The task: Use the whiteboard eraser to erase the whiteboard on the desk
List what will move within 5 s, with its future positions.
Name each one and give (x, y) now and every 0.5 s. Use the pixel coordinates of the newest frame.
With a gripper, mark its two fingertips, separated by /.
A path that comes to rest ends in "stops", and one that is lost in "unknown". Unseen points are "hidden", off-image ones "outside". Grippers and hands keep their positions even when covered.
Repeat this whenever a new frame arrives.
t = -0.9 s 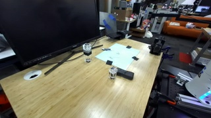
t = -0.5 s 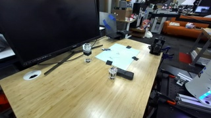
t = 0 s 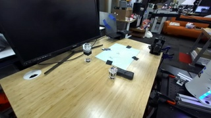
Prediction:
gripper: (141, 16)/(140, 15) (141, 26)/(141, 28) (141, 30)/(141, 32) (139, 46)/(142, 50) (138, 46)/(141, 50) (135, 59)/(138, 64) (132, 61)/(135, 67) (128, 66)/(131, 72) (125, 69)/(127, 76) (125, 69)/(127, 76) (125, 71)/(127, 78)

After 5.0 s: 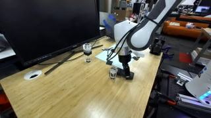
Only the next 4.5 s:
black whiteboard eraser: (125, 74) (125, 74) (125, 71) (124, 64) (123, 55) (120, 53) (116, 54) (114, 57) (114, 57) (115, 55)
gripper: (125, 71)/(127, 78) (123, 72)/(125, 77) (123, 71)/(124, 76) (122, 64)/(123, 68) (122, 54)/(123, 57) (118, 51)/(120, 54) (114, 54)/(116, 56) (112, 58)/(115, 60) (112, 57)/(114, 59) (115, 55)/(117, 57)

